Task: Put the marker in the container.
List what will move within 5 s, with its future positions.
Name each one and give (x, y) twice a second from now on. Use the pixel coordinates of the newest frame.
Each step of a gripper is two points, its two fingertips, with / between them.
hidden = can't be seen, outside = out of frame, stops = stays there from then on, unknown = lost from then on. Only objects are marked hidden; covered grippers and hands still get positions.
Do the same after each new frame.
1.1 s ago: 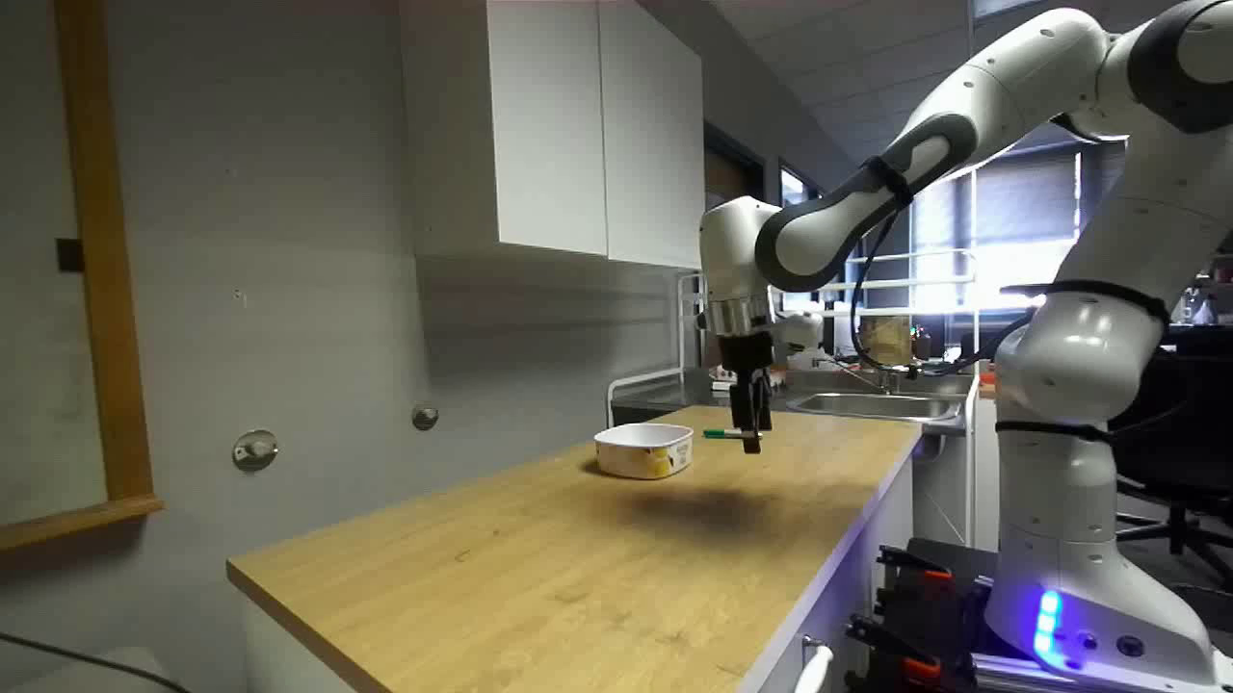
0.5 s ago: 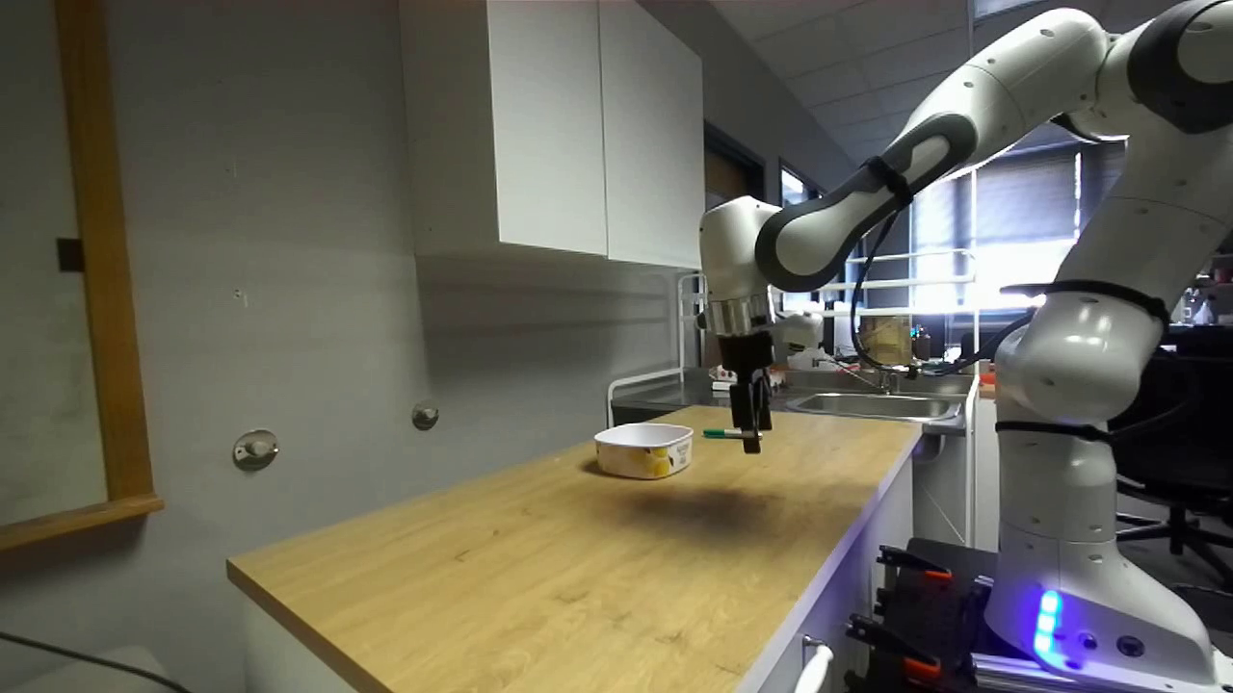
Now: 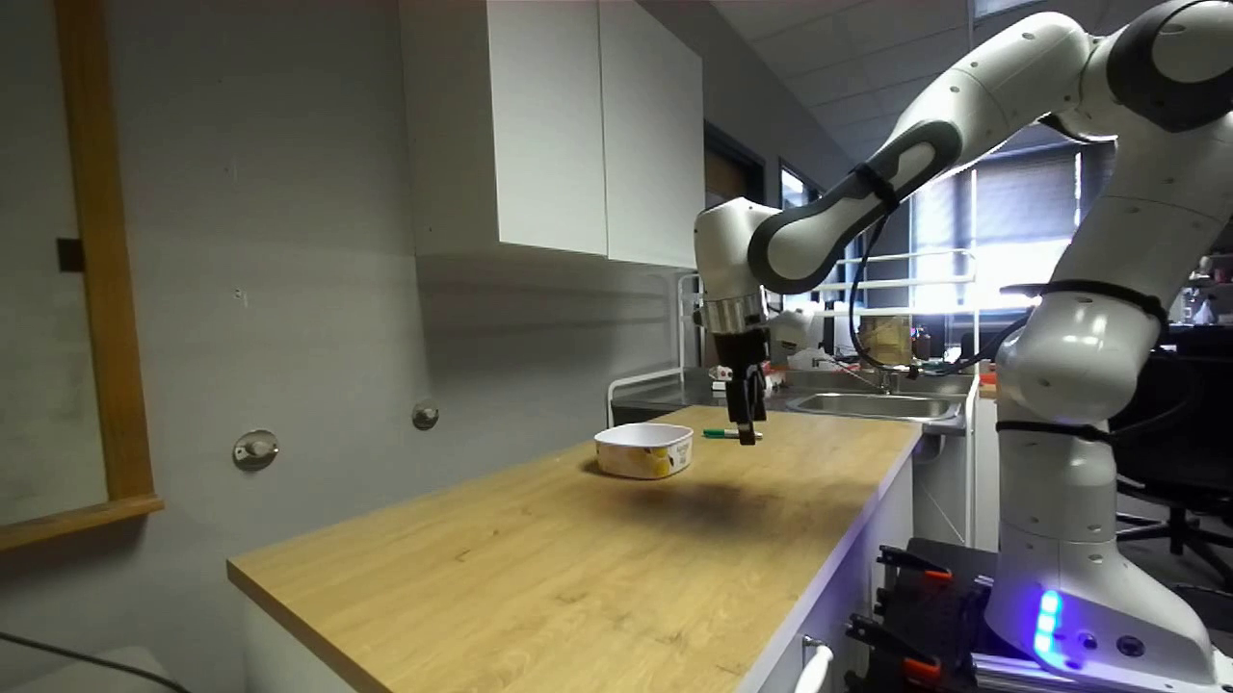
gripper: (758, 418)/(748, 440) (738, 398)/(728, 415) (728, 389)/(719, 401) (721, 390)/(716, 400) (730, 414)/(724, 421) (742, 437)/(738, 443) (739, 431)/(737, 438) (730, 412)/(729, 421) (732, 411)/(731, 420) (732, 419)/(731, 428) (735, 432)/(733, 441)

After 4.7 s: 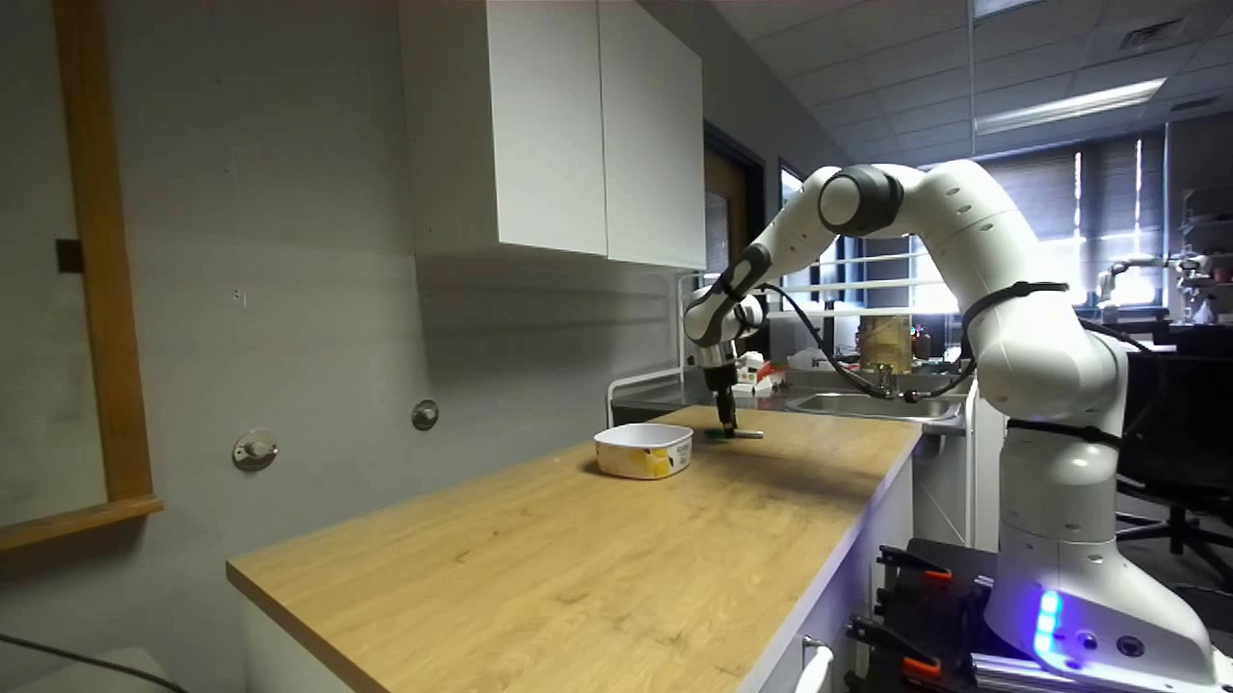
green marker: (732, 435) (731, 432) (731, 430) (728, 424) (717, 406) (704, 393) (682, 395) (660, 396) (662, 409) (664, 422) (667, 431)
gripper: (734, 426)/(732, 435) (734, 433)/(733, 440) (734, 436)/(733, 437) (732, 435)/(732, 436) (718, 418)/(719, 419) (705, 403)/(706, 405) (682, 406)/(683, 408) (664, 406)/(664, 408) (660, 414)/(660, 416) (669, 429)/(669, 431) (670, 420)/(670, 431)

